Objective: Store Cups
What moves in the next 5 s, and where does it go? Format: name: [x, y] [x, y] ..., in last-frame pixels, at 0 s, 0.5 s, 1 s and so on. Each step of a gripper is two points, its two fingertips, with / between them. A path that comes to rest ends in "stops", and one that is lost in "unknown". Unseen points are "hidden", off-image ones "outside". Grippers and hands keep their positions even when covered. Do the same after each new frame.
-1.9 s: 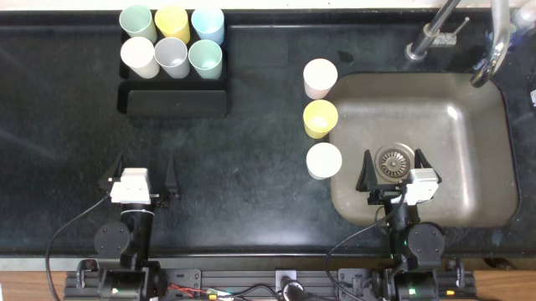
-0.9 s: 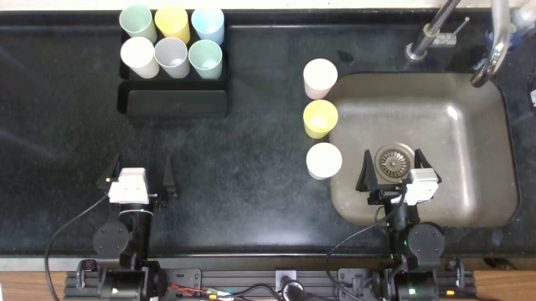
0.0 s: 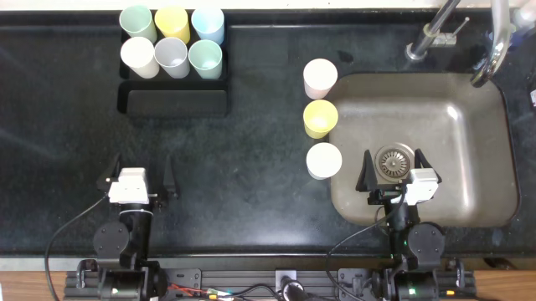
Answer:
pink cup: [320, 79] [320, 79] [320, 79] [320, 79] [320, 79] [320, 79] [319, 79] [318, 79] [259, 63] [161, 36] [120, 67]
robot's left gripper: [121, 155]/[167, 156] [129, 159]/[173, 161] [205, 69]/[250, 80] [261, 52]/[306, 67] [282, 63]/[324, 74] [283, 66]/[322, 72] [283, 69]/[321, 72] [299, 73]/[301, 73] [298, 64]/[298, 64] [132, 47]/[132, 47] [101, 79]/[101, 79]

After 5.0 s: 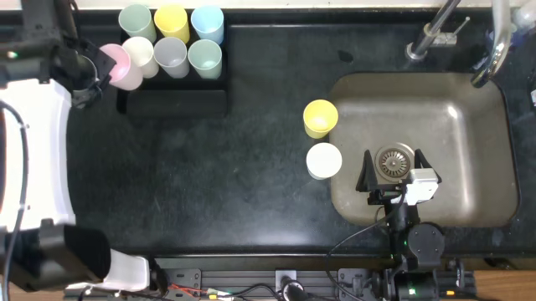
pink cup: [120, 67] [126, 79] [129, 82] [133, 87] stops
yellow cup: [320, 119] [320, 119] [320, 119] [320, 119] [320, 119] [320, 119] [320, 119] [320, 119] [320, 119] [319, 117] [309, 112]
robot's left gripper: [101, 79]/[101, 79] [107, 90]/[107, 90] [113, 94]/[113, 94] [118, 102]/[118, 102] [110, 119]/[129, 92] [107, 102]/[136, 69] [257, 51]/[304, 58] [273, 90]/[312, 104] [276, 99]/[314, 113] [282, 106]/[313, 117] [303, 107]/[303, 107]

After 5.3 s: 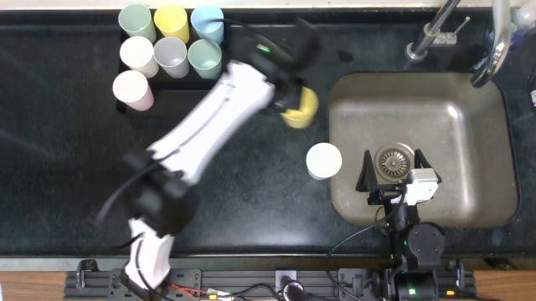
yellow cup: [298, 107] [211, 82] [160, 72] [164, 82] [170, 85] [172, 89] stops
robot's left gripper: [278, 102]/[278, 102] [151, 80]/[151, 80] [149, 92]/[149, 91] [158, 97]/[158, 97] [163, 100]/[163, 99] [165, 102]/[165, 101] [165, 104]/[165, 103] [159, 119]/[171, 88] [147, 106]/[164, 66] [91, 177]/[122, 142] [123, 154]/[162, 142]

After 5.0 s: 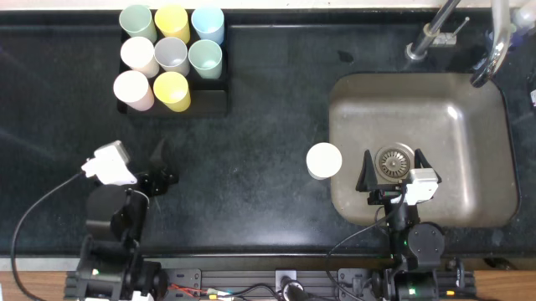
robot's left gripper: [123, 154]/[162, 142] [121, 139]/[168, 141] [131, 150]/[176, 153] [136, 154]/[179, 157] stops
robot's right gripper: [371, 153]/[418, 151] [371, 153]/[418, 151] [371, 152]/[418, 151] [371, 153]/[418, 151] [371, 153]/[418, 151] [371, 153]/[418, 151] [371, 153]/[418, 151] [371, 153]/[418, 151] [359, 160]/[402, 155] [368, 172]/[411, 178] [338, 167]/[384, 173]

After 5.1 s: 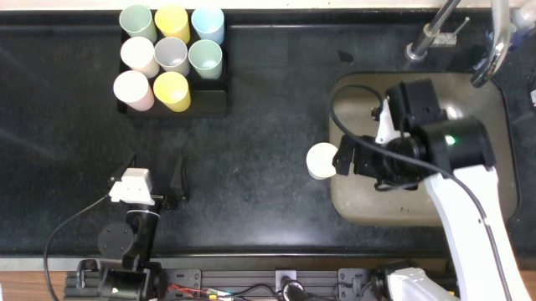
white cup: [323, 161] [323, 161] [323, 161] [326, 157] [316, 132] [271, 88] [224, 75] [211, 78] [208, 83] [208, 86] [210, 89]
robot's right gripper: [338, 168]/[384, 174] [336, 146]/[380, 147] [331, 158]/[373, 156] [332, 159]/[369, 157] [347, 160]/[347, 160] [293, 79]/[294, 79] [241, 70]/[241, 70] [238, 68]/[238, 68] [227, 78]/[227, 78] [229, 84]/[229, 84] [231, 89]/[231, 89]

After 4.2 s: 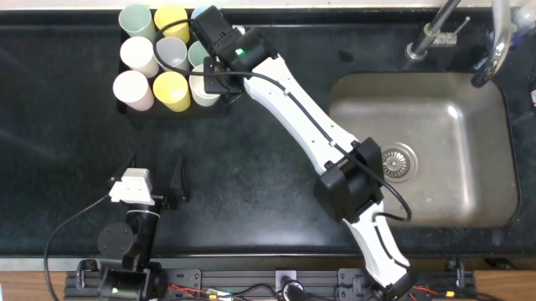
robot's right gripper: [228, 84]/[228, 84] [229, 85]/[229, 85] [233, 89]/[233, 89] [233, 89]/[233, 89] [220, 89]/[242, 87] [229, 82]/[265, 80] [332, 50]/[389, 72] [392, 115]/[435, 138] [409, 154]/[448, 179] [411, 156]/[450, 181] [425, 132]/[461, 153]

